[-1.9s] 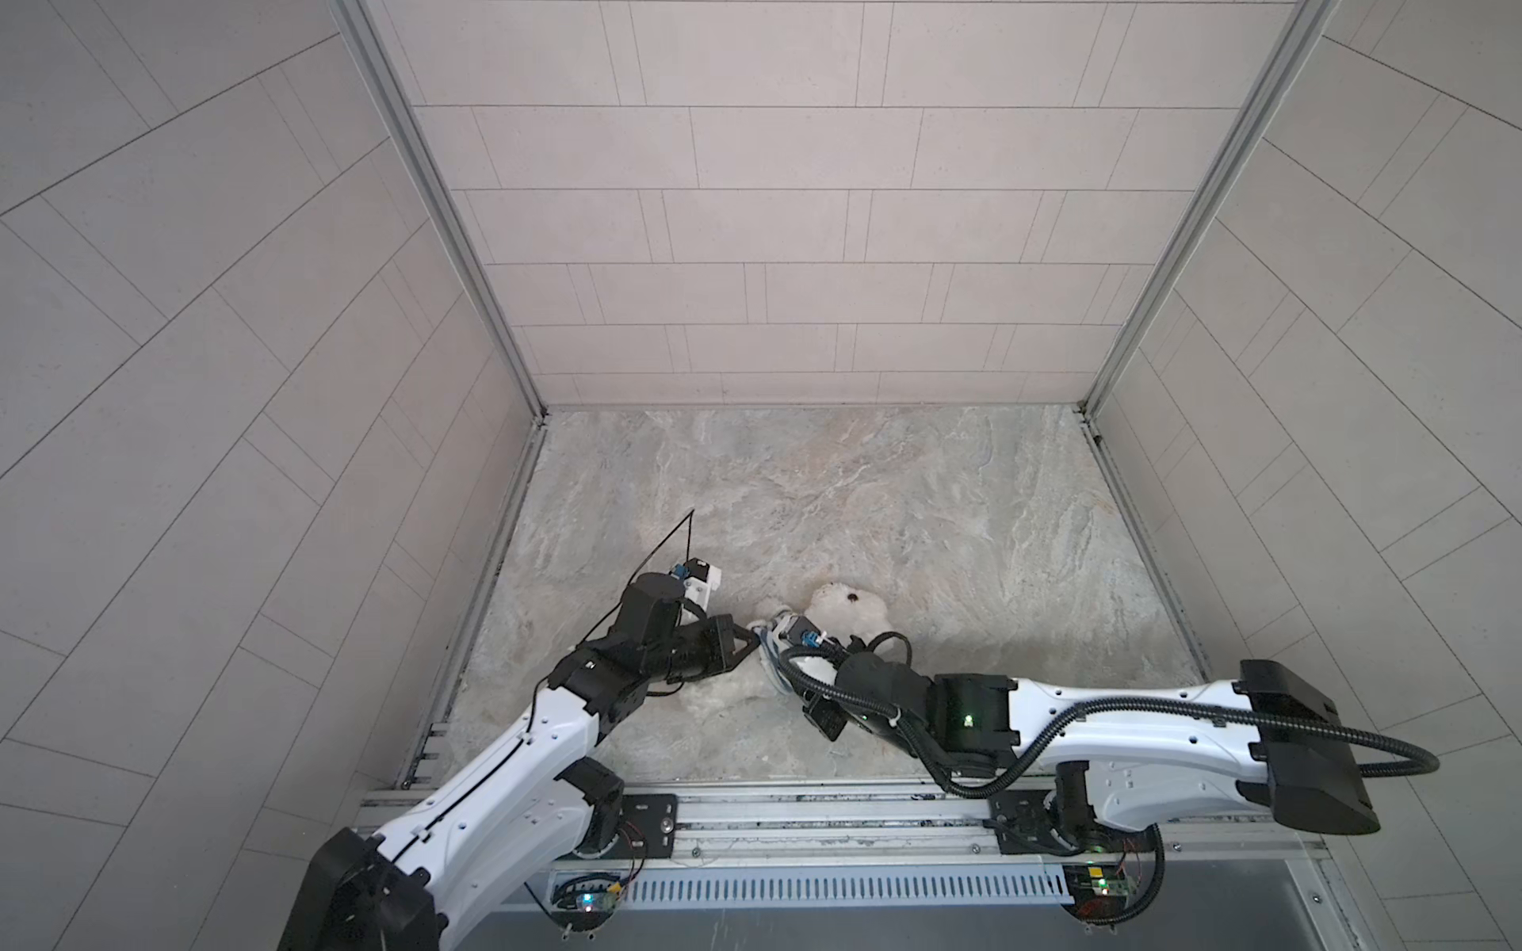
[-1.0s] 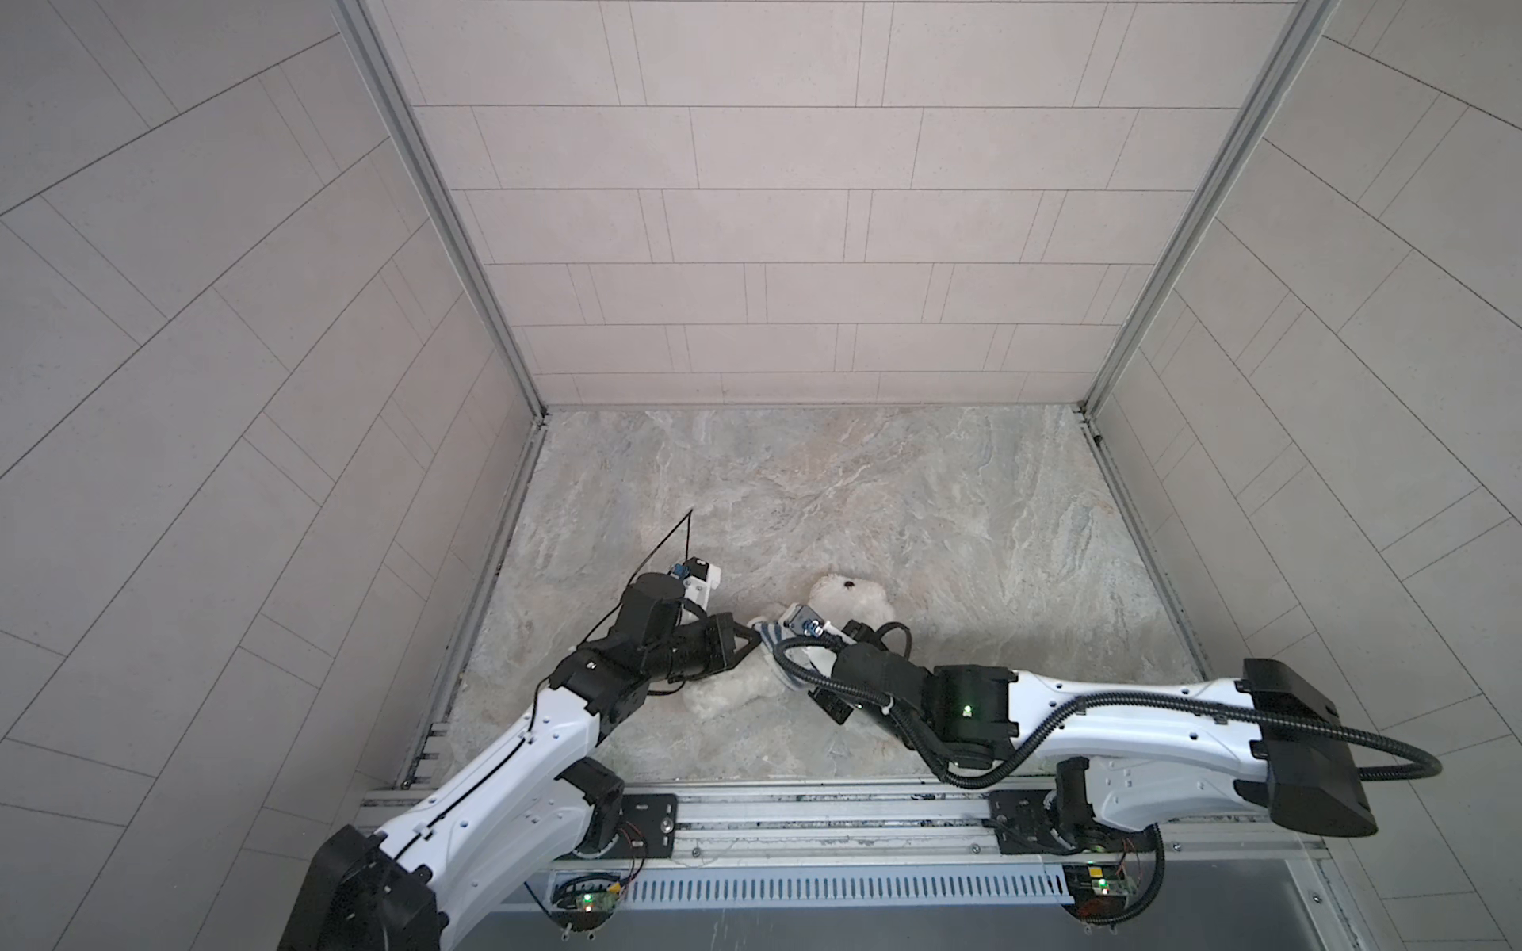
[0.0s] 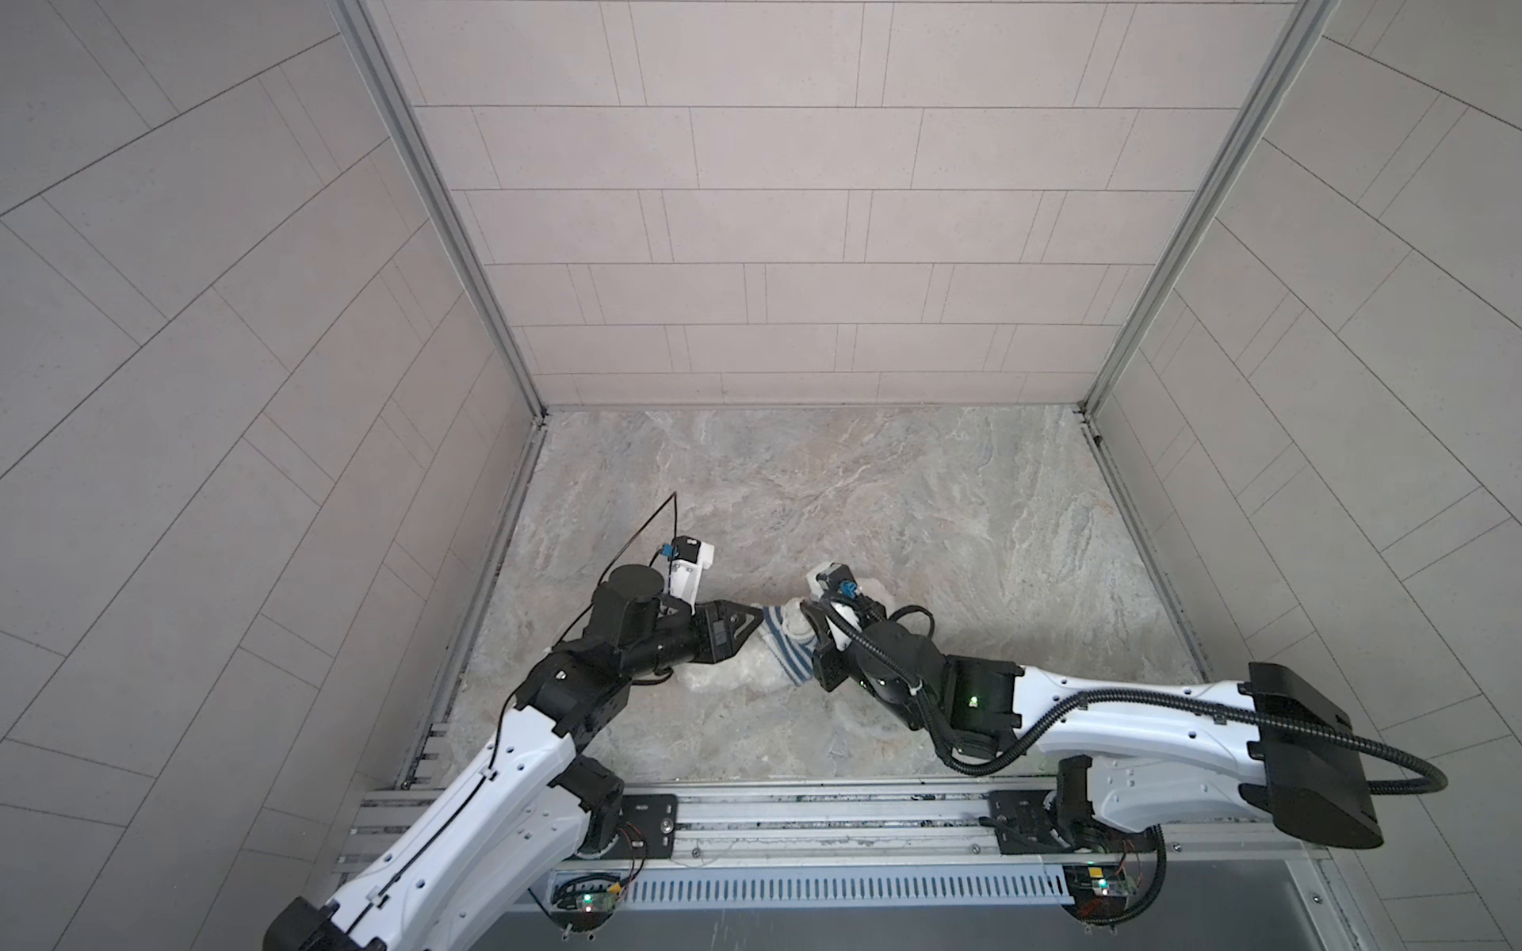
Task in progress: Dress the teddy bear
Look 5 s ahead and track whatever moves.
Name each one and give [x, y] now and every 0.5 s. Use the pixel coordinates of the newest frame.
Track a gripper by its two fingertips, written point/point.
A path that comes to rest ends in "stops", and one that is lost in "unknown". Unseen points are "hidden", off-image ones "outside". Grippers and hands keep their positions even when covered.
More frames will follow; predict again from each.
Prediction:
white teddy bear: [797, 642] [797, 630] [797, 618] [797, 606] [795, 612] [792, 616] [786, 616] [780, 604] [774, 590] [771, 591] [795, 613]
blue and white striped sweater: [797, 642] [793, 628] [790, 615] [787, 602] [785, 609] [782, 611] [776, 611] [773, 598] [771, 581] [776, 585] [791, 597]
right gripper: [806, 623]/[813, 618] [800, 608]/[806, 603] [794, 593]/[799, 588] [787, 578]/[792, 573] [775, 588]/[780, 583] [770, 592]/[775, 587] [778, 588]/[783, 583] [777, 579]/[782, 574] [774, 568]/[778, 563] [796, 581]/[800, 576] [820, 594]/[823, 590]

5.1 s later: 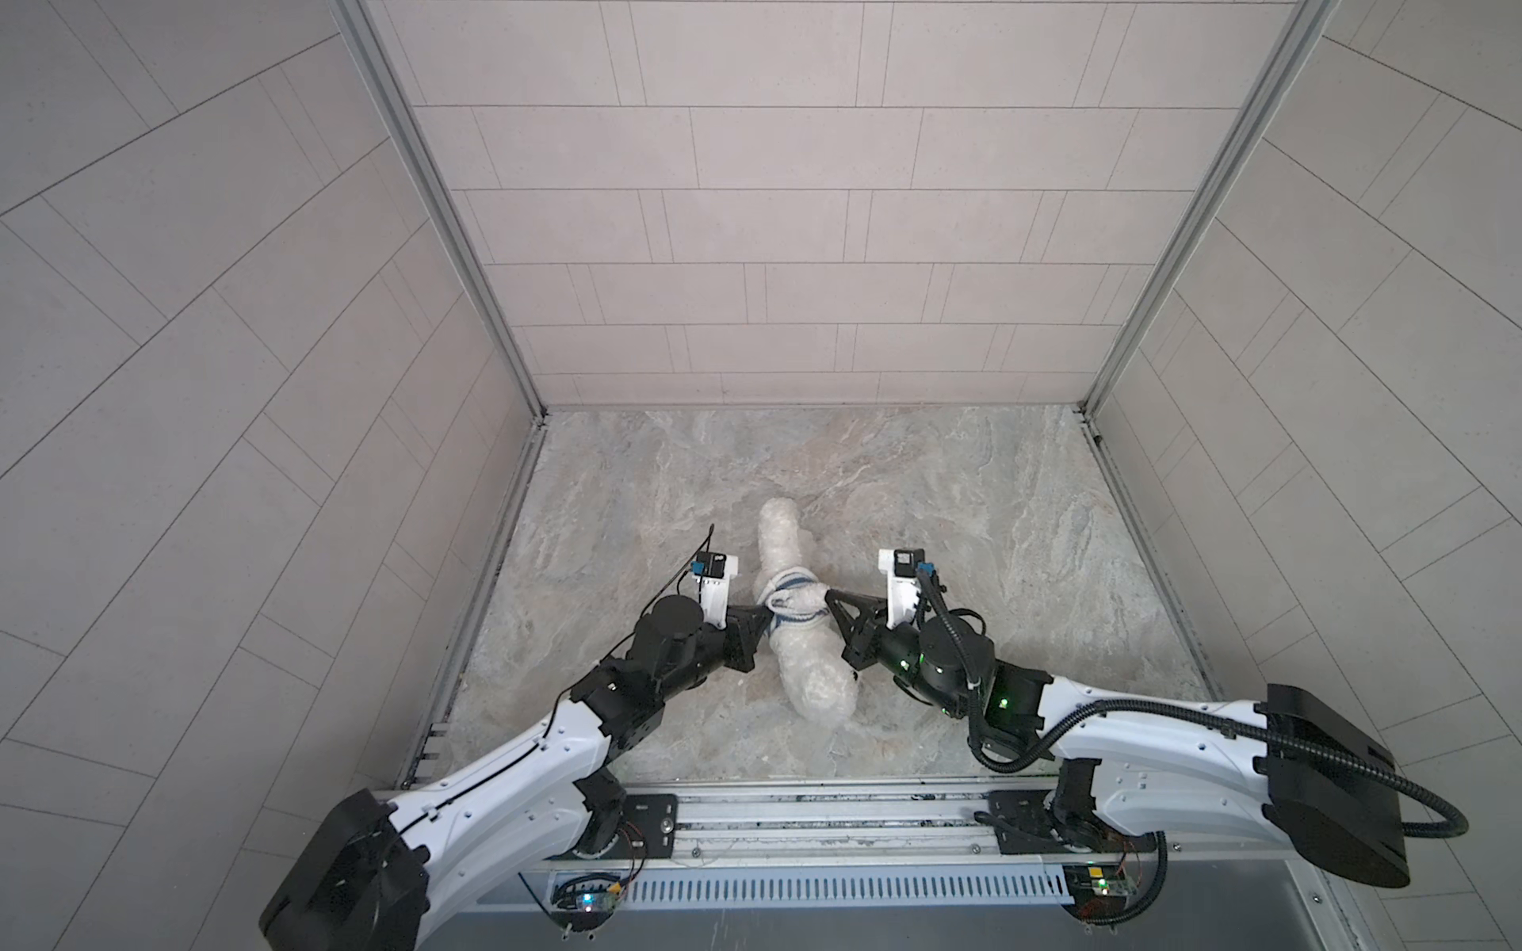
white teddy bear: [801, 618] [799, 607] [799, 616] [803, 643] [800, 670] [803, 671] [804, 663] stops
blue and white striped sweater: [794, 599] [793, 602] [797, 618] [805, 645] [804, 672] [815, 668] [816, 654] stops
left gripper: [770, 611]/[770, 618] [776, 621]/[776, 628] [779, 609]/[778, 617] [778, 581]/[776, 591] [782, 626]/[779, 636] [801, 652]/[799, 662] [805, 648]/[802, 657] [812, 648]/[810, 655] [817, 646]/[815, 653] stops
right gripper: [825, 597]/[828, 592] [803, 595]/[807, 591] [795, 600]/[800, 595] [805, 610]/[810, 603] [820, 646]/[824, 639] [855, 648]/[862, 641] [850, 626]/[859, 618] [850, 636]/[860, 628] stops

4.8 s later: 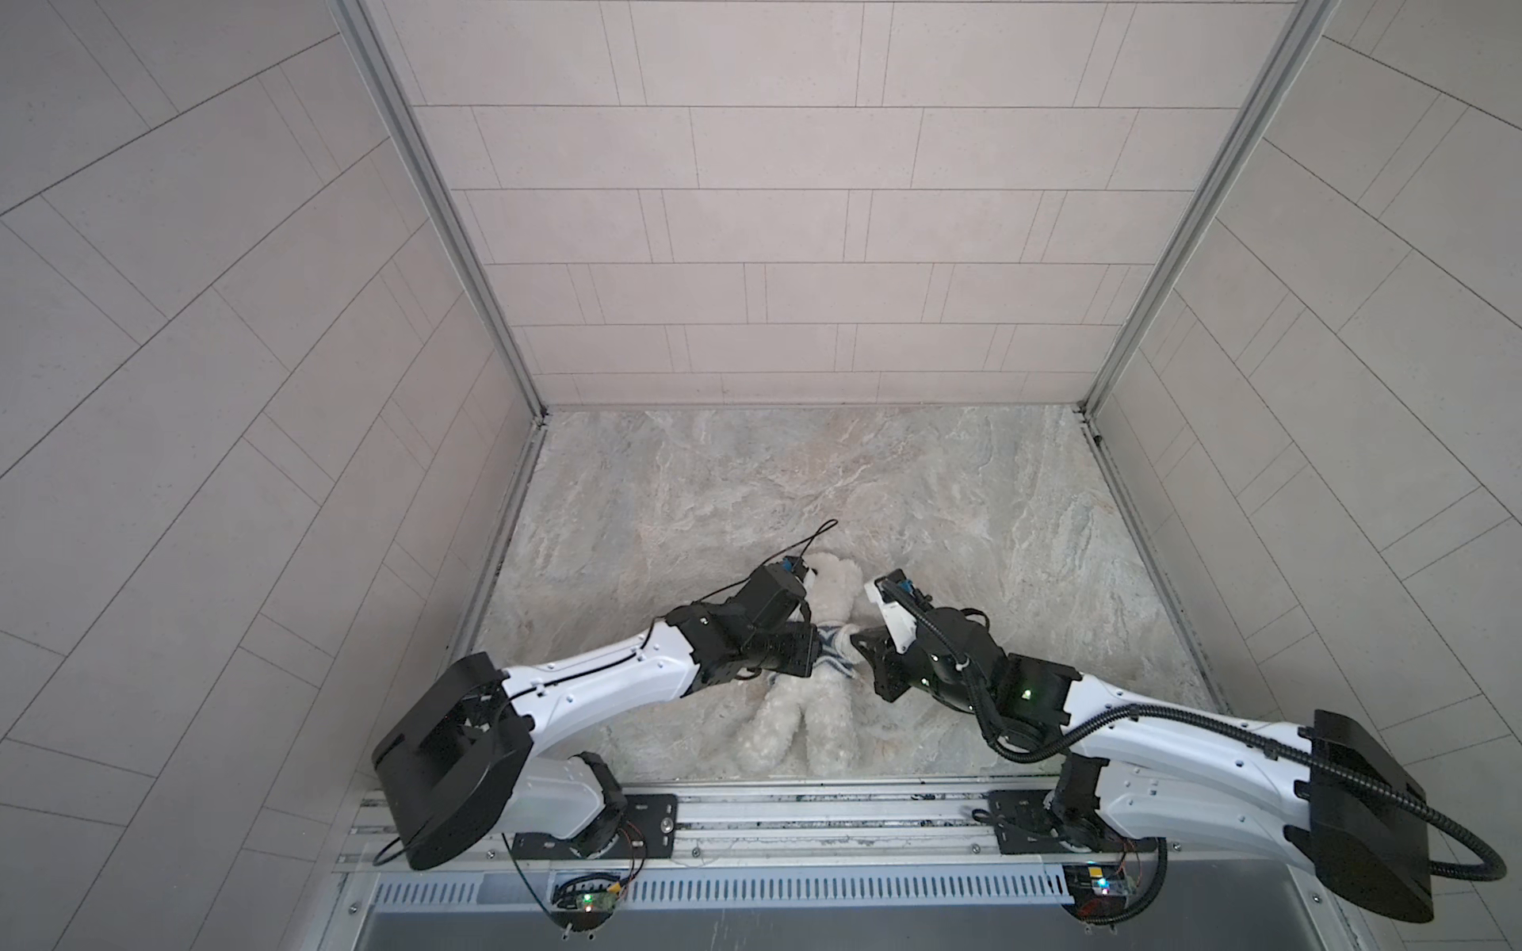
white teddy bear: [813, 659] [815, 657] [817, 648] [817, 614] [818, 597] [854, 587] stops
blue and white striped sweater: [825, 649] [825, 647] [823, 633] [812, 603] [814, 591] [853, 583] stops
left gripper: [823, 640]/[821, 649] [820, 640]/[817, 649] [815, 629]/[812, 639] [802, 616]/[800, 623] [785, 608]/[785, 616] [775, 607]/[773, 616] [779, 601]/[777, 610] [796, 585]/[795, 593] [808, 575]/[808, 582] stops
right gripper: [849, 640]/[856, 632] [859, 641]/[866, 634] [844, 623]/[851, 616] [807, 589]/[812, 584] [807, 582]/[812, 578] [837, 571]/[844, 566] [866, 576]/[872, 570] [850, 578]/[855, 571] [832, 580]/[837, 573] [843, 594]/[850, 587] [850, 604]/[857, 597]

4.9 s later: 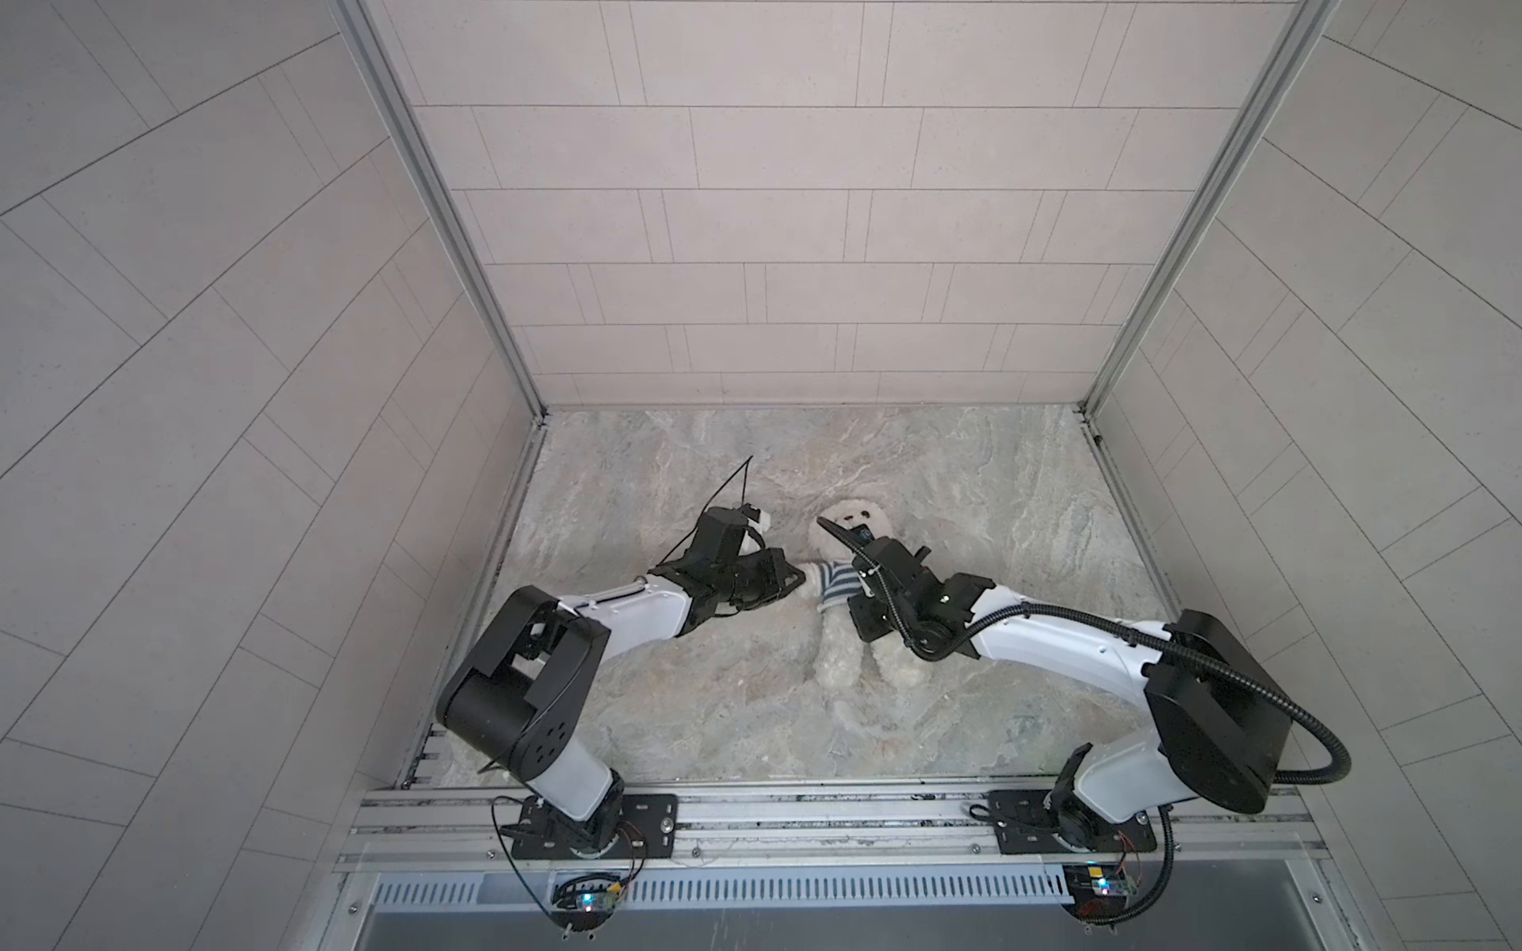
white teddy bear: [856, 592] [840, 596] [780, 599] [765, 606] [750, 612] [756, 611] [787, 599] [831, 587] [845, 591] [845, 593] [843, 607]
blue and white striped sweater: [854, 585] [836, 589] [778, 594] [760, 604] [743, 614] [750, 608] [782, 588] [826, 571] [838, 577] [835, 582] [828, 598]
left gripper: [804, 573]/[804, 580] [796, 565]/[796, 572] [754, 568]/[754, 575] [743, 571]/[743, 579] [732, 575]/[732, 582] [738, 570]/[737, 577] [747, 568]/[746, 576] [767, 578]/[767, 587] [799, 592]/[799, 599] [804, 572]/[804, 579] [811, 553]/[811, 561]
right gripper: [849, 602]/[856, 594] [855, 615]/[862, 608] [821, 609]/[828, 602] [781, 630]/[789, 623] [741, 652]/[750, 645] [760, 643]/[766, 637] [806, 628]/[810, 623] [859, 604]/[864, 599] [866, 582]/[870, 575] [839, 582]/[845, 575] [835, 592]/[842, 584]

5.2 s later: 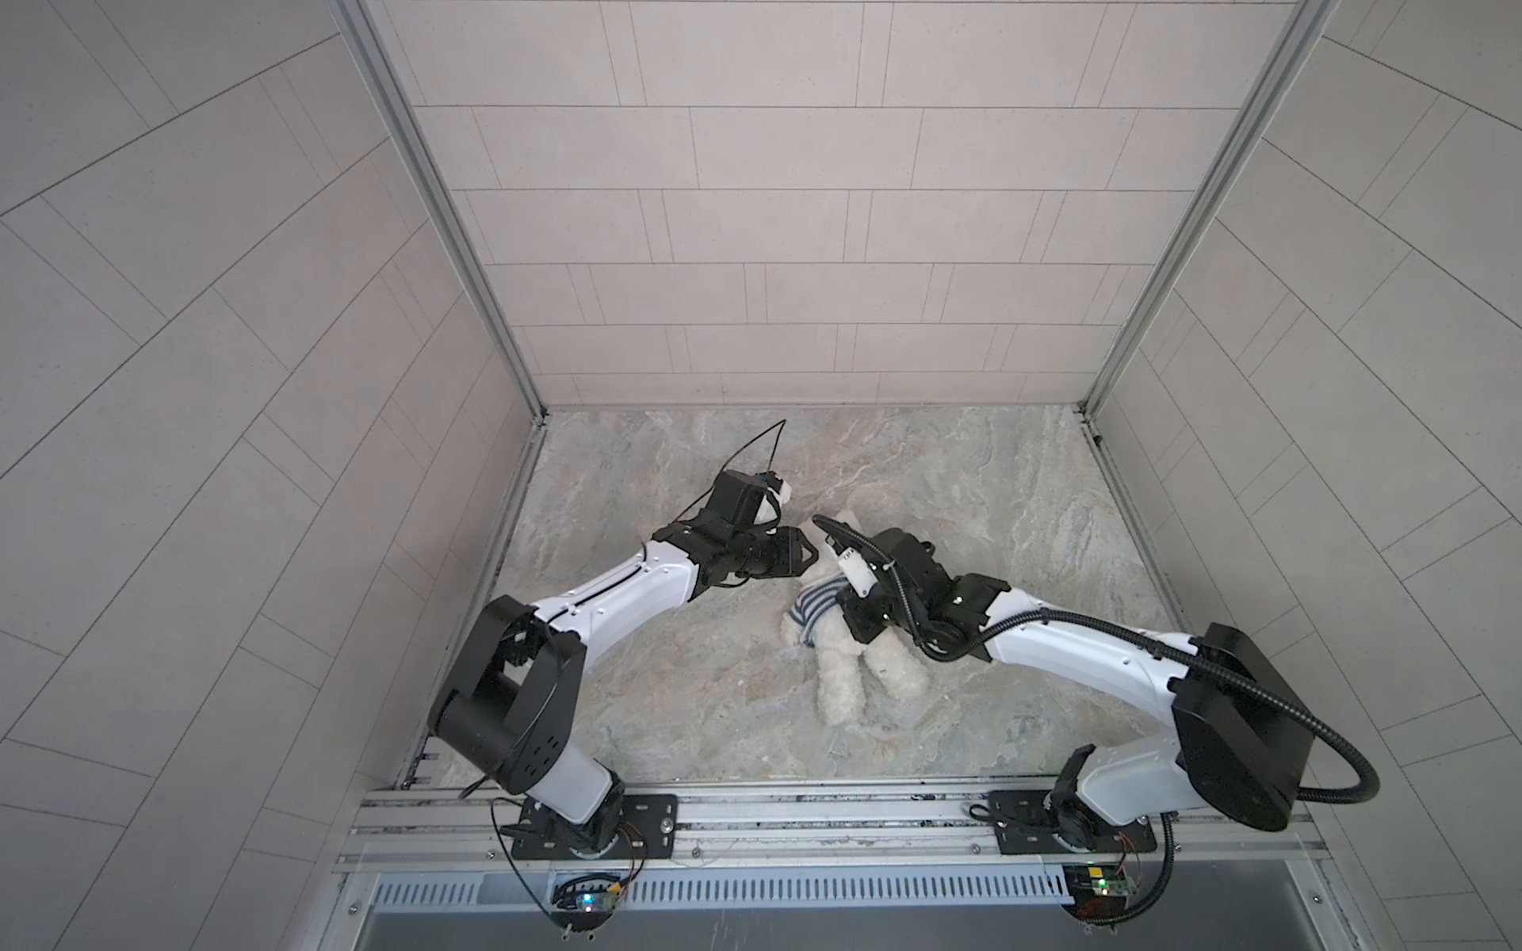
white teddy bear: [842, 616] [839, 638] [832, 641] [812, 636] stops
blue and white striped sweater: [825, 606] [823, 628] [819, 631] [802, 636] stops
left gripper: [818, 552]/[818, 559] [829, 548]/[827, 557] [822, 561]/[820, 571] [797, 558]/[795, 570] stops
right gripper: [837, 599]/[844, 592] [836, 621]/[843, 614] [831, 630]/[839, 623] [825, 650]/[833, 643] [820, 651]/[827, 644] [818, 644]/[825, 640] [812, 648]/[819, 643] [807, 655]/[814, 649] [806, 661]/[813, 654] [818, 659]/[825, 652] [826, 660]/[833, 653]

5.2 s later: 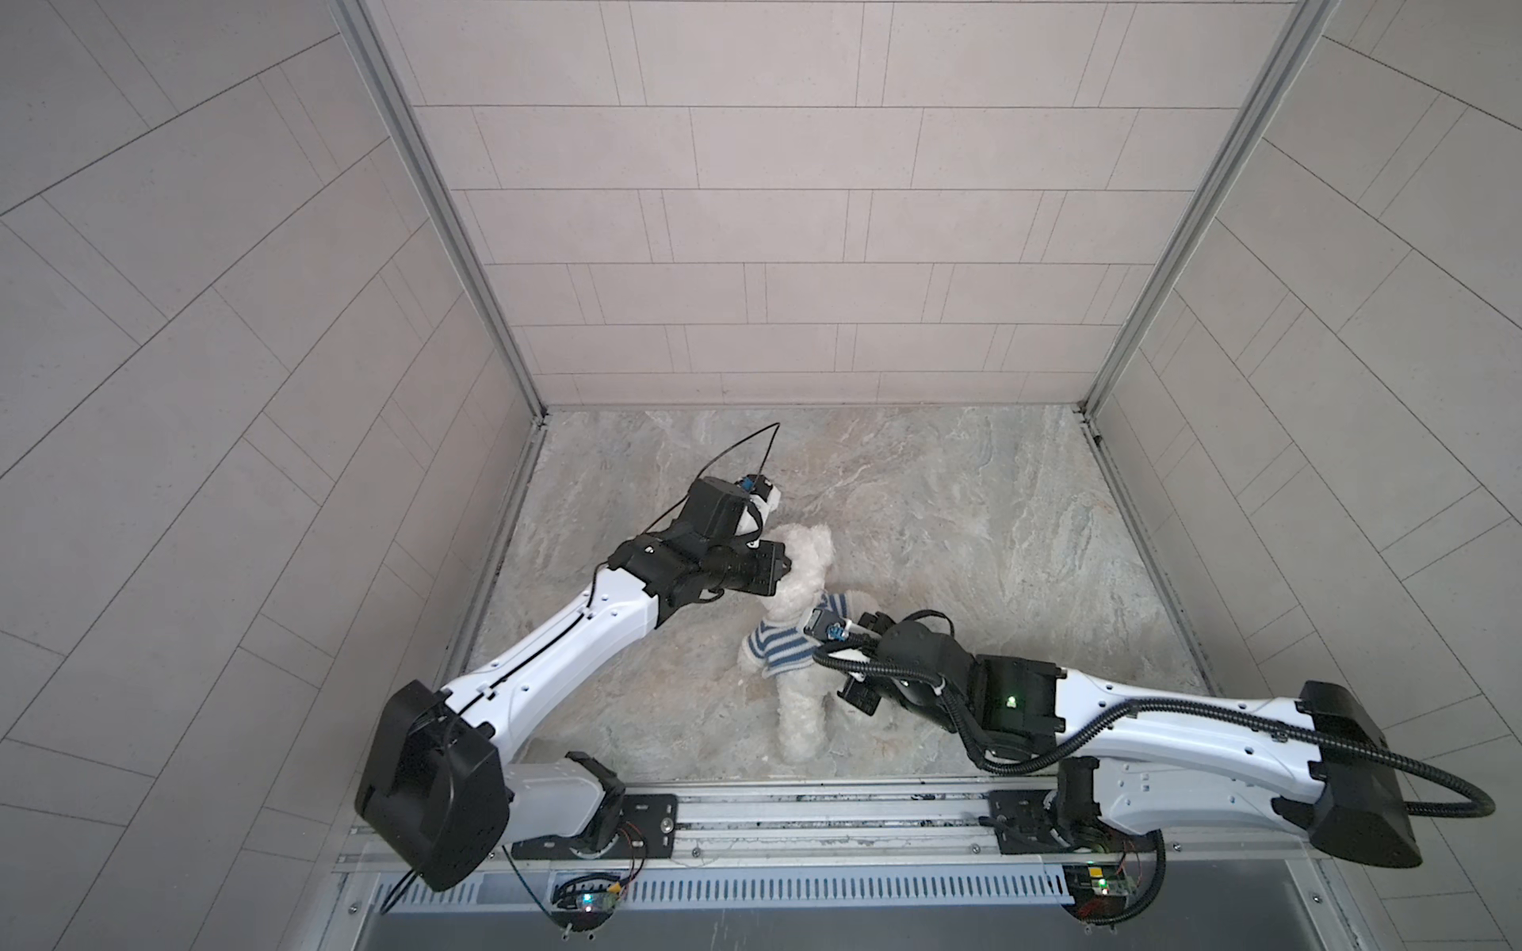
white teddy bear: [806, 640] [806, 644] [806, 640] [801, 617] [795, 594] [802, 578] stops
blue and white striped sweater: [797, 637] [797, 642] [797, 635] [793, 615] [790, 596] [798, 586] stops
left gripper: [790, 561]/[787, 573] [794, 563]/[792, 573] [797, 561]/[794, 571] [785, 545]/[783, 553] [773, 529]/[773, 536] [779, 519]/[779, 526] stops
right gripper: [828, 661]/[835, 654] [821, 656]/[828, 649] [821, 649]/[828, 642] [838, 653]/[857, 632] [855, 658]/[886, 622] [843, 660]/[875, 622] [830, 653]/[867, 620] [843, 640]/[876, 618] [856, 635]/[889, 612] [855, 627]/[888, 601] [849, 625]/[875, 597]

